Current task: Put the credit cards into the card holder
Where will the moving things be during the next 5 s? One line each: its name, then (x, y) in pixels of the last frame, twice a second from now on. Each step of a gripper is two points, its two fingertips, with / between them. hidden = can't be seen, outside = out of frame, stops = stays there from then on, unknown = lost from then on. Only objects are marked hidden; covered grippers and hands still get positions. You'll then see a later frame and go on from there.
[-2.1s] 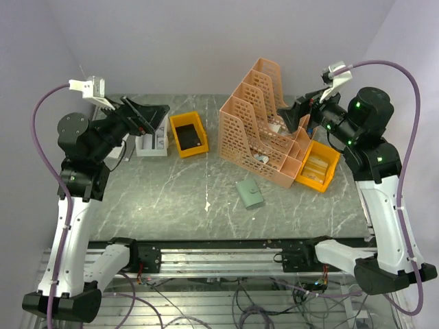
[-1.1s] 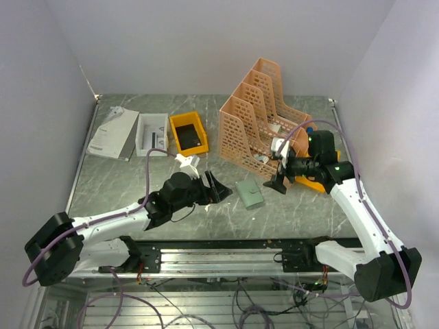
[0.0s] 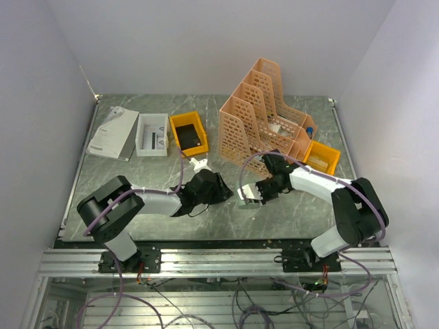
robot's left gripper: (224, 196)/(232, 193) (217, 197)/(225, 196) (225, 196)/(231, 195) (227, 196)/(232, 196) (226, 198)/(231, 197) (232, 193)/(237, 193) (233, 193)/(237, 193) (222, 193)/(234, 192) (222, 189)/(235, 193) (232, 194)/(244, 205) (233, 193)/(241, 199)
robot's right gripper: (258, 198)/(257, 197) (248, 197)/(246, 191) (242, 194)/(242, 186) (243, 190)/(243, 188) (246, 191)/(247, 181) (246, 190)/(247, 184) (245, 190)/(245, 189) (247, 196)/(247, 195) stops

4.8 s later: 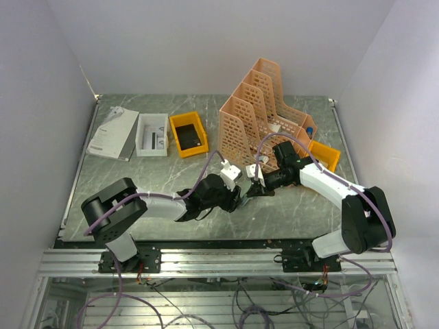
green card holder: (246, 196) (245, 194) (245, 196) (240, 205) stops
robot's left gripper: (234, 194)/(242, 201) (236, 193)/(239, 195) (235, 195)/(235, 195) (221, 205)/(221, 205) (218, 208)/(218, 208) (208, 207)/(215, 206) (215, 204)/(221, 203) (223, 198)/(229, 198) (225, 207)/(225, 207) (220, 207)/(221, 207) (215, 187)/(221, 188)
robot's right gripper: (247, 195)/(247, 194) (248, 195)/(248, 194) (253, 195)/(252, 194) (267, 208)/(265, 204) (254, 209)/(251, 199) (238, 230)/(238, 229) (243, 221)/(243, 220) (245, 211)/(245, 209) (235, 201)/(235, 200) (234, 207)/(234, 207) (275, 172)/(277, 167)

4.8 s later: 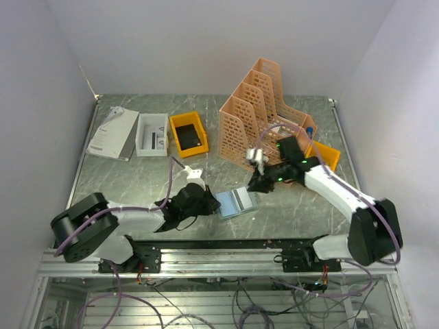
gold credit card: hidden hidden (316, 169) (316, 170) (316, 172) (316, 173) (315, 174) (315, 176) (314, 178) (314, 181) (313, 183)
yellow bin with gold cards: (319, 164) (318, 166) (318, 167) (318, 168) (317, 168) (317, 169) (316, 170) (316, 172) (315, 174) (314, 178) (313, 179)
robot's left gripper: (218, 203)/(219, 203) (207, 176)/(222, 179) (201, 178)/(216, 183) (199, 183)/(214, 186) (199, 183)/(215, 186) stops
robot's right gripper: (248, 190)/(248, 186) (296, 167)/(302, 161) (317, 159)/(325, 149) (313, 168)/(320, 155) (311, 171)/(315, 164) (308, 175)/(310, 171) (313, 173)/(318, 165) (310, 179)/(314, 173) (307, 179)/(309, 176) (305, 181)/(306, 180) (304, 189)/(305, 187)

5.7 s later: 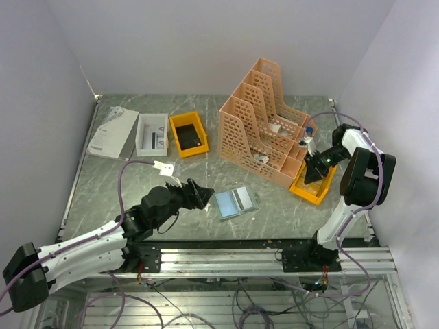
gold credit card: (313, 184) (313, 184) (312, 184) (312, 184) (312, 185) (311, 186) (311, 186) (310, 187) (307, 190) (302, 194) (300, 187)
yellow bin with gold cards: (313, 180) (313, 181) (313, 181) (313, 181) (312, 182) (312, 182) (312, 182) (311, 184) (309, 187) (303, 192) (300, 190)
robot's right gripper: (305, 183)/(305, 182) (302, 188)/(303, 188) (305, 182)/(305, 182) (304, 185)/(305, 184) (302, 191)/(303, 190) (304, 188)/(304, 188) (305, 186)/(305, 185) (303, 189)/(304, 188) (298, 195)/(298, 195) (290, 194)/(290, 194) (296, 185)/(297, 185)

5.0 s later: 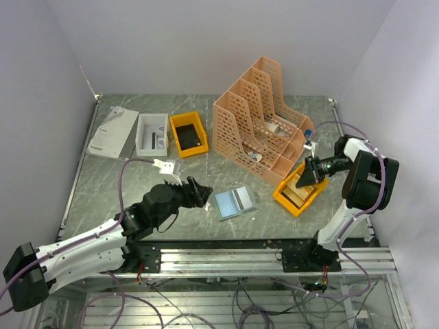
gold credit card: (300, 187) (300, 187) (300, 188) (302, 186) (305, 182) (299, 175) (272, 180) (253, 177) (251, 172) (249, 176) (248, 178)
robot's left gripper: (195, 186)/(211, 187) (198, 184)/(213, 185) (197, 183)/(213, 185) (197, 183)/(213, 184) (197, 183)/(212, 184) (198, 182)/(212, 183) (207, 191)/(216, 193) (217, 194)/(224, 194) (218, 184)/(222, 182) (222, 191)/(227, 190) (235, 194)/(242, 194)
robot's right gripper: (296, 186)/(296, 186) (295, 187)/(295, 187) (294, 188)/(295, 188) (294, 189)/(295, 189) (297, 186)/(297, 185) (309, 165)/(309, 165) (262, 179)/(262, 179) (250, 170)/(250, 170) (250, 163)/(250, 163) (248, 176)/(248, 176) (245, 174)/(245, 174)

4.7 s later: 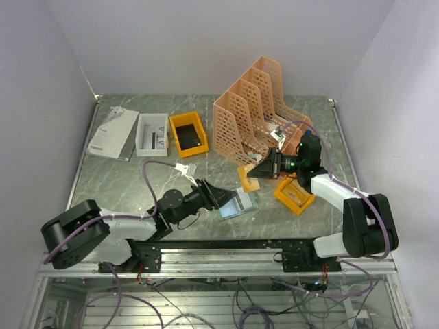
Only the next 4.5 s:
gold credit card: (248, 178) (247, 178) (247, 180) (242, 184) (243, 191) (244, 193) (244, 192) (244, 191) (243, 196) (242, 200)
robot's left gripper: (230, 192)/(236, 193) (241, 191)/(247, 192) (247, 190)/(247, 190) (240, 194)/(240, 194) (241, 201)/(241, 201) (241, 203)/(241, 203) (242, 202)/(242, 202) (225, 198)/(228, 200) (218, 209)/(219, 209) (221, 207)/(223, 207)
robot's right gripper: (247, 174)/(247, 174) (245, 174)/(245, 174) (244, 176)/(244, 176) (247, 175)/(245, 171) (247, 182)/(245, 179) (246, 183)/(245, 182) (245, 183)/(245, 183) (245, 182)/(245, 182) (243, 191)/(244, 190) (242, 193)/(242, 193)

